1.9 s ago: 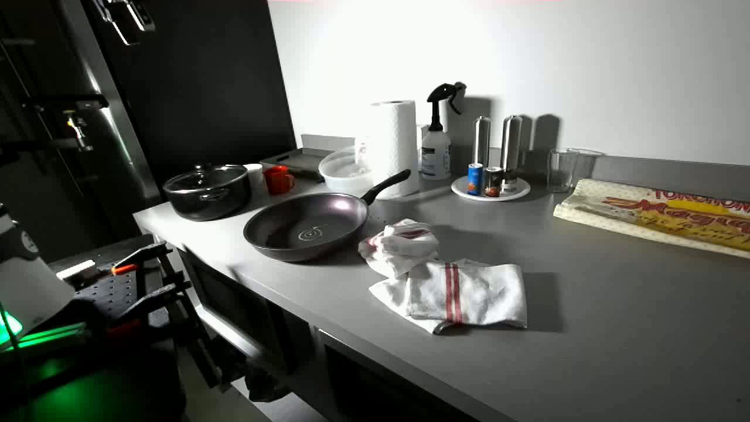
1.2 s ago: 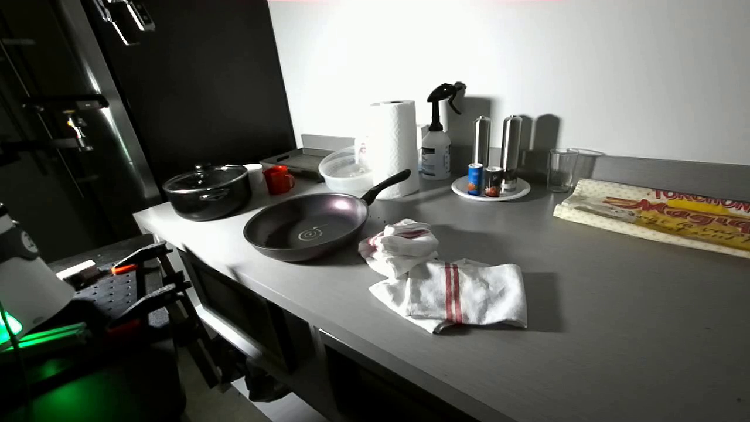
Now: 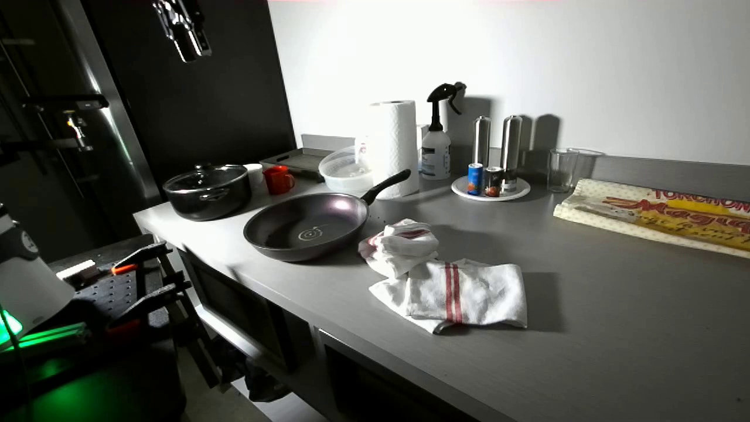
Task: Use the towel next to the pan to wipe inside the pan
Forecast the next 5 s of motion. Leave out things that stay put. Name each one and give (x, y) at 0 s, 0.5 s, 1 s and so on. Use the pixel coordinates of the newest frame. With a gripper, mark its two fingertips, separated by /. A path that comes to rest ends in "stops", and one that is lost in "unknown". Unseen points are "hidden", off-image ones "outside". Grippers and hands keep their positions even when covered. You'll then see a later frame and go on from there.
gripper: (208, 54)/(194, 61) (268, 80)/(255, 79) (320, 105)/(309, 98) (370, 135)/(359, 124) (404, 178)/(391, 163) (412, 220)/(399, 202) (411, 246)/(399, 226) (407, 260)/(396, 238) (403, 262)/(397, 247) (401, 254)/(399, 251) (403, 232)/(401, 229)

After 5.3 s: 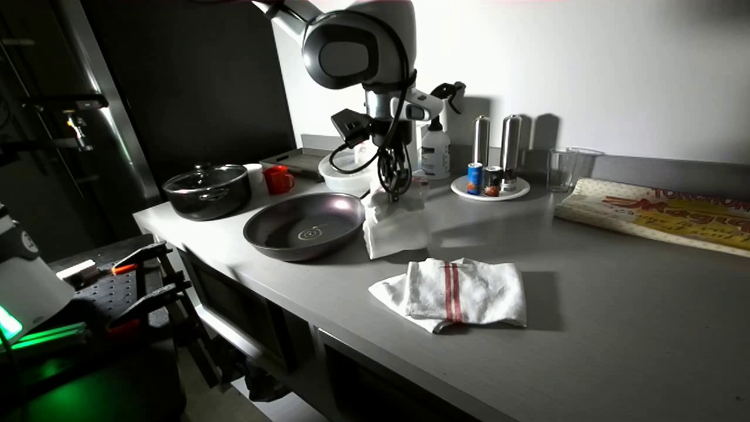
crumpled white towel with red stripes: (395, 216) (368, 188) (326, 177) (300, 195) (304, 215) (313, 223) (323, 225) (328, 226) (315, 221) (293, 222) (290, 228)
gripper: (395, 204)/(393, 201) (366, 170)/(364, 168) (324, 155)/(322, 153) (296, 175)/(294, 174) (305, 202)/(303, 201) (318, 224)/(316, 222) (340, 234)/(338, 232) (347, 230)/(345, 229) (330, 222)/(328, 220) (303, 223)/(300, 222) (300, 233)/(297, 232)

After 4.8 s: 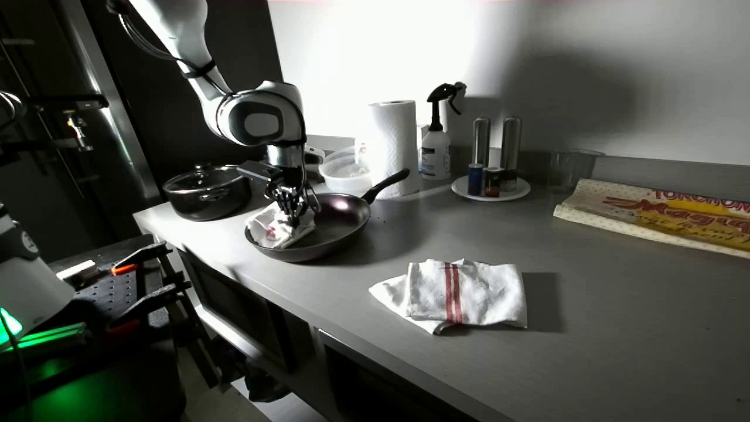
crumpled white towel with red stripes: (282, 226) (301, 231) (318, 232) (313, 231) (300, 229) (302, 229) (305, 230) (318, 229) (341, 209) (367, 185) (394, 194)
gripper: (296, 228)/(294, 227) (312, 241)/(310, 239) (335, 240)/(333, 238) (330, 232)/(328, 231) (312, 226)/(310, 225) (293, 223)/(291, 222) (307, 227)/(304, 226) (339, 229)/(336, 228) (350, 204)/(348, 202) (379, 164)/(378, 162) (395, 180)/(394, 178)

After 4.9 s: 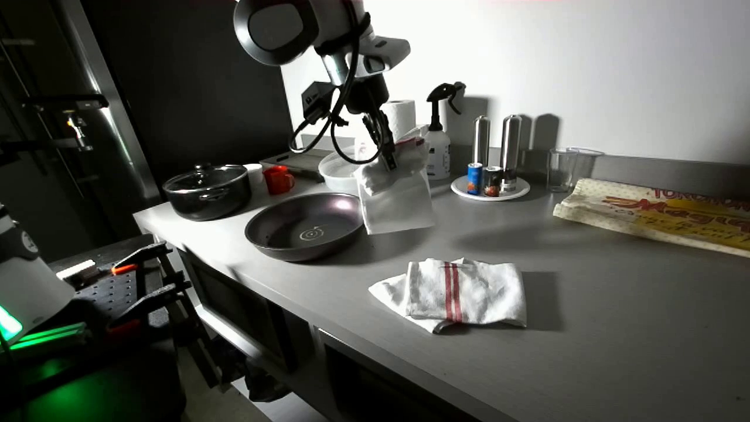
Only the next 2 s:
crumpled white towel with red stripes: (395, 186) (392, 213) (389, 240) stops
gripper: (394, 170)/(393, 168) (391, 212)/(390, 209) (389, 236)/(388, 234) (389, 242)/(384, 232) (393, 239)/(384, 220)

